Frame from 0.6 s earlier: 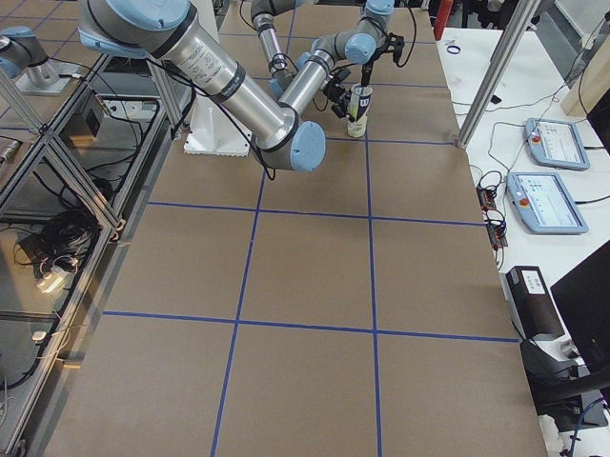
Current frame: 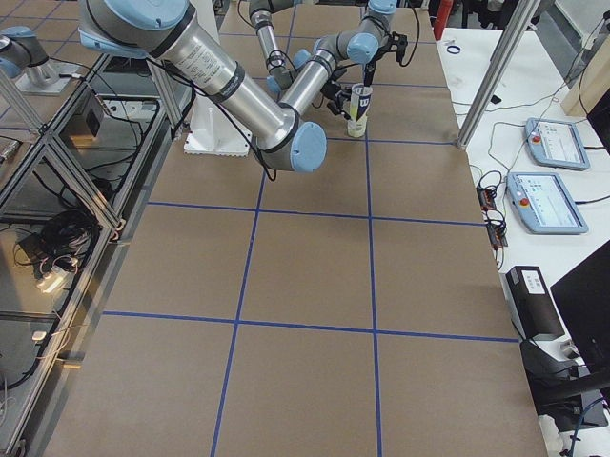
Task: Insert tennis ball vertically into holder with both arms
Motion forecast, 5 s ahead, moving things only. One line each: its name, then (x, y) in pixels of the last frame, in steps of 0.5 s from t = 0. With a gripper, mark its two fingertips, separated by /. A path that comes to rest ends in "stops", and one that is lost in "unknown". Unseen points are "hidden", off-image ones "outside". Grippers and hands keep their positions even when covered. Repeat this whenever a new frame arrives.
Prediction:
robot's left gripper: (359, 107)/(349, 118) (346, 108)/(335, 118) (332, 99)/(319, 107) (340, 75)/(327, 84) (374, 32)/(366, 43) (382, 7)/(374, 16) outside outside outside stops
robot's right gripper: (369, 66)/(366, 86) (372, 66)/(369, 87) (379, 66)/(375, 87) (395, 99)/(395, 121) (412, 158)/(419, 181) (408, 202)/(415, 227) (393, 234)/(400, 261) (380, 268)/(384, 297) (360, 291)/(360, 323) (339, 278)/(336, 310) (341, 267)/(337, 299)

